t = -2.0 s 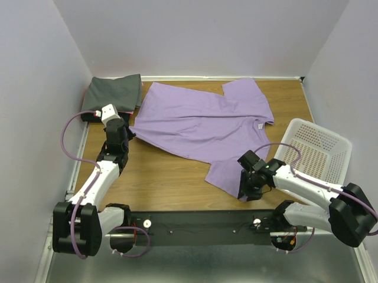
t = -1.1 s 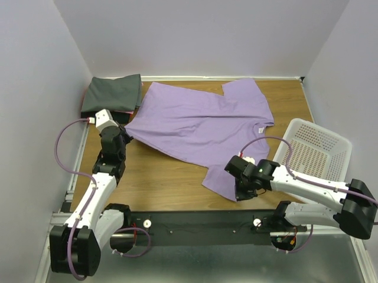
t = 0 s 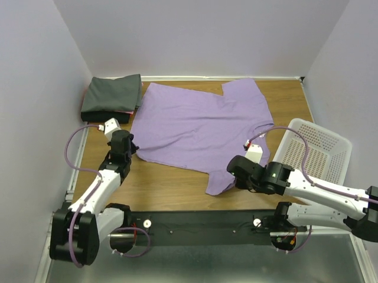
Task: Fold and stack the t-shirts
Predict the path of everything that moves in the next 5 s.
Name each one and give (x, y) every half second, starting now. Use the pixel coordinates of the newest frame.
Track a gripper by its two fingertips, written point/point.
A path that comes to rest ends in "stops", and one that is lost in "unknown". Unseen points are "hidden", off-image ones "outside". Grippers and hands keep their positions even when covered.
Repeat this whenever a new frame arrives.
purple t-shirt: (207, 131) (204, 124) (204, 122) (204, 120) stops
robot's left gripper: (130, 141)/(130, 141) (130, 132)/(130, 132) (134, 126)/(134, 126) (134, 118)/(134, 118) (132, 116)/(132, 116) (132, 115)/(132, 115) (133, 114)/(134, 114) (132, 113)/(143, 109) (144, 124)/(155, 121) (146, 128)/(157, 125) (146, 128)/(157, 125)
robot's right gripper: (236, 180)/(236, 180) (238, 141)/(238, 141) (243, 122)/(243, 122) (250, 118)/(250, 118) (254, 117)/(254, 117) (258, 118)/(258, 118) (255, 116)/(255, 116) (242, 108)/(261, 113) (235, 134)/(253, 138) (234, 140)/(252, 144) (238, 143)/(256, 147)

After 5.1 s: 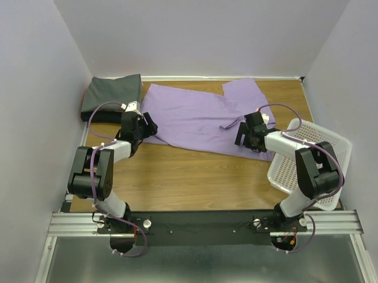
robot's left gripper: (146, 129)/(157, 126) (144, 124)/(155, 121) (143, 123)/(154, 120) (143, 124)/(154, 121) (143, 129)/(153, 126) (127, 136)/(134, 132) (132, 138)/(136, 136) (134, 136)/(134, 136) (130, 134)/(130, 134) (124, 134)/(127, 133) (127, 128)/(138, 124)
robot's right gripper: (239, 143)/(257, 148) (231, 126)/(248, 130) (224, 128)/(241, 130) (218, 117)/(234, 119) (218, 134)/(235, 135) (225, 142)/(244, 144) (226, 147)/(244, 149) (225, 152)/(243, 154) (231, 151)/(249, 154) (234, 150)/(251, 153) (230, 143)/(248, 146)

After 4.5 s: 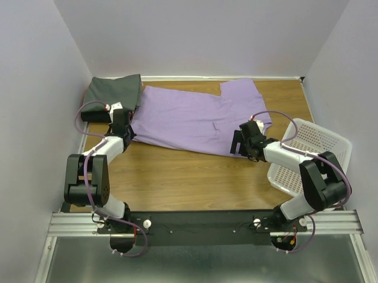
purple t-shirt: (203, 120) (203, 122) (204, 124) (204, 126) (204, 129) (205, 132) (204, 136) (200, 142) (201, 145) stops
robot's left gripper: (126, 134)/(127, 133) (124, 129)/(134, 124) (165, 133)/(175, 132) (167, 141)/(177, 139) (168, 150)/(178, 148) (175, 137)/(185, 135) (176, 144)/(186, 143) (169, 152)/(179, 150) (167, 147)/(180, 144) (152, 106)/(165, 103) (149, 98)/(161, 96)
robot's right gripper: (234, 150)/(252, 153) (230, 144)/(248, 147) (223, 146)/(241, 147) (225, 154)/(242, 157) (227, 164)/(244, 168) (227, 153)/(245, 156) (228, 158)/(246, 162) (221, 167)/(239, 170) (223, 168)/(242, 172) (228, 110)/(246, 116) (244, 97)/(257, 101)

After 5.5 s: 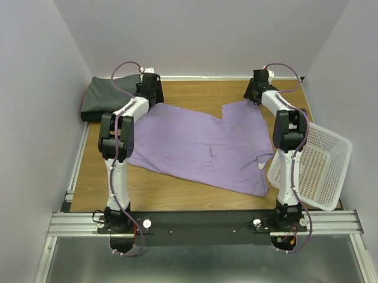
purple t-shirt: (202, 147) (202, 147) (202, 147) (202, 147) (202, 147) (202, 147) (203, 143) (203, 139) (201, 143) (199, 147) (196, 149)
robot's left gripper: (146, 100)/(158, 98) (145, 101)/(157, 100) (145, 100)/(155, 99) (144, 101)/(154, 100) (147, 101)/(151, 100) (148, 102)/(148, 102) (148, 95)/(148, 95) (145, 95)/(145, 95) (144, 107)/(144, 107) (138, 110)/(138, 110) (135, 118)/(135, 118)
robot's right gripper: (247, 97)/(258, 101) (252, 99)/(255, 100) (253, 100)/(253, 100) (253, 101)/(253, 101) (252, 101)/(252, 101) (253, 102)/(253, 102) (258, 89)/(258, 89) (257, 90)/(257, 90) (258, 115)/(258, 115) (264, 130)/(264, 130) (264, 141)/(264, 141)

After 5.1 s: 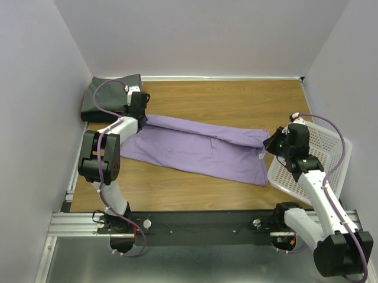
robot's left gripper: (135, 118)/(135, 118) (131, 121)/(135, 120) (125, 118)/(136, 115) (132, 114)/(143, 112) (133, 113)/(144, 111) (133, 115)/(144, 112) stops
robot's right gripper: (265, 141)/(265, 141) (259, 145)/(262, 146) (249, 138)/(259, 142) (238, 135)/(246, 138) (234, 135)/(241, 137) (234, 137)/(238, 138) (234, 139)/(234, 139) (224, 145)/(224, 145) (218, 162)/(218, 162) (218, 145)/(232, 147) (225, 144)/(238, 146)

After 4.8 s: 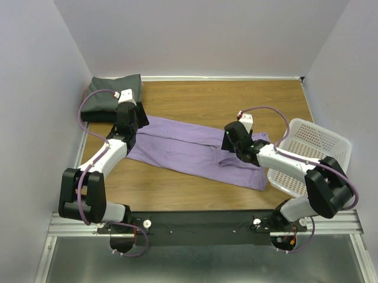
purple t-shirt: (194, 151) (194, 151) (194, 151) (194, 151) (194, 151) (194, 151) (194, 151) (194, 151) (194, 151) (194, 147) (194, 137)
robot's left gripper: (134, 117)/(145, 115) (135, 117)/(145, 115) (136, 117)/(146, 115) (136, 117)/(146, 115) (136, 117)/(146, 115) (136, 117)/(147, 115) (148, 113)/(159, 113) (174, 119)/(184, 122) (183, 134)/(192, 137) (184, 147)/(193, 150) (185, 150)/(194, 152)
robot's right gripper: (225, 142)/(238, 144) (224, 151)/(236, 152) (225, 157)/(237, 158) (225, 165)/(237, 166) (227, 163)/(239, 165) (227, 160)/(239, 161) (231, 165)/(243, 167) (234, 163)/(246, 166) (235, 157)/(248, 161) (239, 151)/(251, 156) (235, 128)/(245, 133)

